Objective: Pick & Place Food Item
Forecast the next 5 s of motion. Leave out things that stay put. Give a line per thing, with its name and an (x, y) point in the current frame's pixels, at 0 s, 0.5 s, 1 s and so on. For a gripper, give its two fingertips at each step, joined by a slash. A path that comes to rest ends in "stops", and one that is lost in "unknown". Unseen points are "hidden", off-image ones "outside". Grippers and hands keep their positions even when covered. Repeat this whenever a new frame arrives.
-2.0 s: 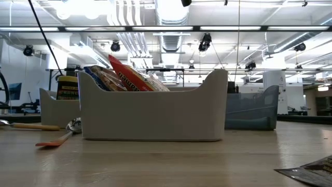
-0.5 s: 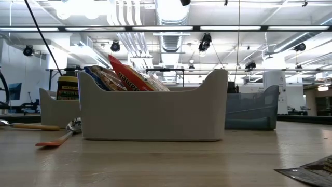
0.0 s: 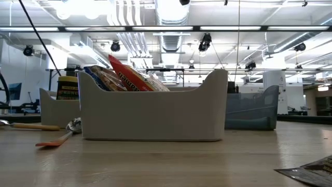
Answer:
robot's left gripper: outside outside (116, 22)/(118, 15) (108, 58)/(107, 55) (113, 83)/(111, 82) (115, 97)/(112, 96) (119, 101)/(117, 101) (119, 102)/(116, 102) (117, 103)/(115, 103) (111, 107)/(107, 107) (112, 107)/(109, 107)

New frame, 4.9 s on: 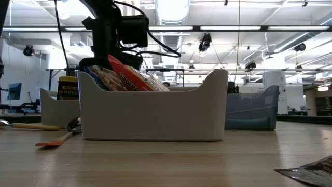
robot's left gripper: (112, 107)/(109, 107) (116, 106)/(111, 107) (116, 106)/(111, 107) (109, 84)/(103, 80) (124, 66)/(130, 63) (132, 89)/(137, 87) (133, 100)/(136, 99) (132, 106)/(136, 105) (131, 111)/(134, 111) (131, 113)/(133, 114) (130, 117)/(132, 118)

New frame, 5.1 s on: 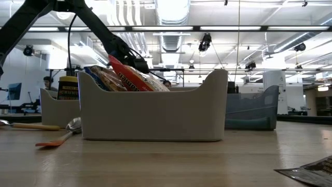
robot's left gripper: (130, 117)/(132, 117) (131, 117)/(132, 117) (127, 118)/(128, 118) (120, 118)/(125, 116) (123, 113)/(139, 109) (124, 112)/(141, 109) (123, 117)/(140, 115) (130, 116)/(139, 115) (126, 121)/(137, 120) (128, 121)/(135, 120) (126, 109)/(132, 105)

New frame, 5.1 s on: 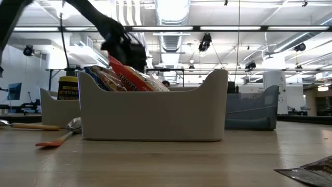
robot's left gripper: (128, 99)/(133, 94) (130, 24)/(129, 10) outside outside outside outside outside outside outside outside outside

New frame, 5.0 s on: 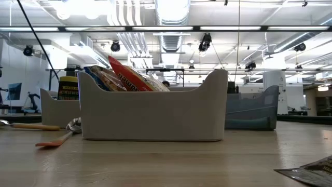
clear spice jar: hidden hidden hidden hidden hidden hidden hidden hidden (111, 40) (102, 62) hidden
robot's left gripper: outside outside outside outside outside outside outside outside (112, 43)/(110, 37) (104, 75)/(96, 70) (111, 89)/(105, 87)

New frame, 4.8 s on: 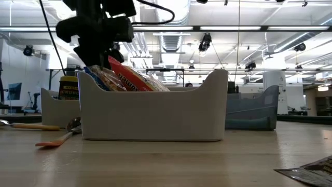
robot's left gripper: (109, 86)/(102, 83) (113, 88)/(107, 86) (113, 91)/(108, 89) (105, 106)/(100, 105) (106, 106)/(100, 105) (109, 106)/(97, 104) (113, 83)/(102, 76) (74, 69)/(59, 59) (60, 47)/(43, 29) (91, 13)/outside (88, 24)/(83, 4)
robot's right gripper: outside outside outside outside outside outside outside outside (201, 8)/(210, 29) (206, 50)/(218, 60) (199, 93)/(207, 95)

